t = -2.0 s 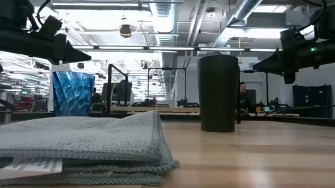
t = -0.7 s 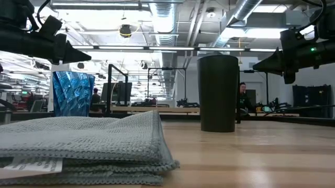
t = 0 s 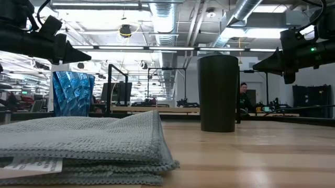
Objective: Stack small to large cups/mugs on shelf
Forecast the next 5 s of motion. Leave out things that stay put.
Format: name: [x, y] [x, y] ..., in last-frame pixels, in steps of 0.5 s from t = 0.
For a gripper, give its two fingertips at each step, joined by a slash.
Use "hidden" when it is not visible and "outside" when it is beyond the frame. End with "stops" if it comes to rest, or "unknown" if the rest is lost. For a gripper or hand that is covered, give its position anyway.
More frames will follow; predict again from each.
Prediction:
right gripper: [252, 67]/[254, 68] [252, 67]/[254, 68] [252, 67]/[254, 68] [253, 67]/[254, 68] [253, 67]/[254, 68] [257, 18]/[259, 19] outside outside outside outside outside

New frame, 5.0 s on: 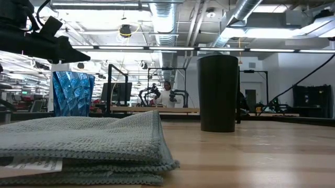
gold faceted cup: hidden hidden hidden hidden hidden hidden hidden hidden hidden [289, 25] [242, 19]

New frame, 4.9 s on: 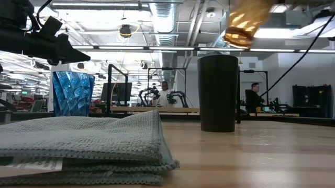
gold faceted cup: [249, 16] [213, 34] [200, 58] [203, 66] [206, 72] [211, 78] hidden [210, 85] stops
right gripper: outside [225, 25]/[228, 28] [210, 50]/[214, 51] [211, 59]/[215, 61] [215, 65]/[218, 66] [219, 71]/[222, 72] [221, 74]/[224, 75] [219, 74]/[222, 75] [218, 74]/[221, 75] [217, 74]/[221, 75] [215, 74]/[221, 75]

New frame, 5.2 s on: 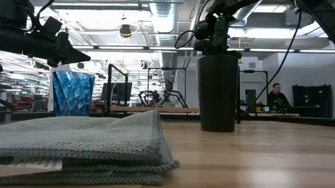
dark gray cup: [218, 93] [218, 93] [218, 93] [218, 93] [218, 93] [218, 93] [218, 93] [218, 93] [218, 93] [219, 93] [221, 86]
right gripper: [214, 74]/[221, 75] [214, 74]/[221, 75] [209, 51]/[216, 53] [210, 9]/[216, 14] outside outside outside [229, 61]/[230, 59] [230, 75]/[231, 73] [229, 78]/[230, 77] [228, 72]/[230, 71]

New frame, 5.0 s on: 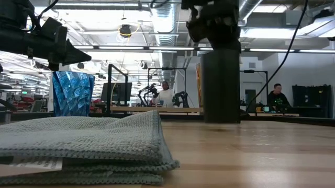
dark gray cup: [221, 86] [198, 49] [182, 42] [177, 57] [178, 76] [177, 77] [176, 78] [175, 81] [175, 87] stops
right gripper: [228, 72]/[230, 71] [208, 36]/[210, 36] [192, 32]/[194, 33] [186, 48]/[188, 49] [185, 66]/[187, 67] [184, 67]/[186, 68] [183, 68]/[185, 70] [183, 71]/[185, 72] [183, 76]/[185, 77] stops

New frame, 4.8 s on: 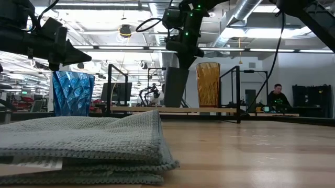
right gripper: [183, 77]/[185, 78] [183, 77]/[185, 78] [183, 77]/[185, 78] [181, 77]/[183, 77] [179, 76]/[181, 77] [176, 76]/[178, 77] [176, 76]/[178, 77] [178, 77]/[181, 77] [178, 77]/[180, 77] [175, 76]/[178, 77] [171, 74]/[175, 75]

